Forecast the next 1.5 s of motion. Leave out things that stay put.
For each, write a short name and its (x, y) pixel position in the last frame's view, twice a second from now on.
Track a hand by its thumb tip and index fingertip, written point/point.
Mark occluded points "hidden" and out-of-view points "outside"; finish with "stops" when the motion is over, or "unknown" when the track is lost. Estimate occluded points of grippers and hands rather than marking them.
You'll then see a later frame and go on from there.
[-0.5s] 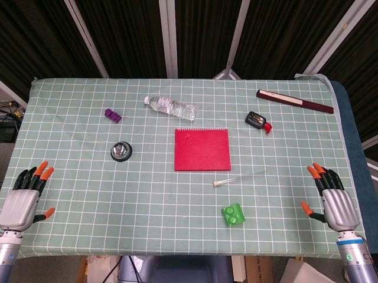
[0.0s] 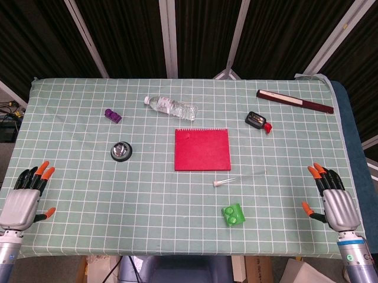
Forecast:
left robot hand: (55, 209)/(54, 168) (68, 186)/(76, 158) (99, 172)/(109, 148) (111, 168)/(121, 145)

